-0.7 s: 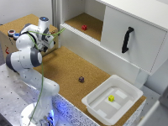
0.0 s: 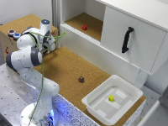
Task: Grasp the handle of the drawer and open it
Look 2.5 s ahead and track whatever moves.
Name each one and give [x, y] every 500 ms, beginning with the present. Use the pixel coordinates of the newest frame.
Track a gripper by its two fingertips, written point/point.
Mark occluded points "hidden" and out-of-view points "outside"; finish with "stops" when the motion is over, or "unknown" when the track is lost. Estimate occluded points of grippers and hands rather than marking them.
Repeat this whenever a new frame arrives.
gripper: [49, 49]/[43, 44] [51, 50]/[45, 44] [52, 49]/[46, 44] [50, 47]/[48, 45] [50, 47]/[48, 45] [52, 48]/[50, 46]

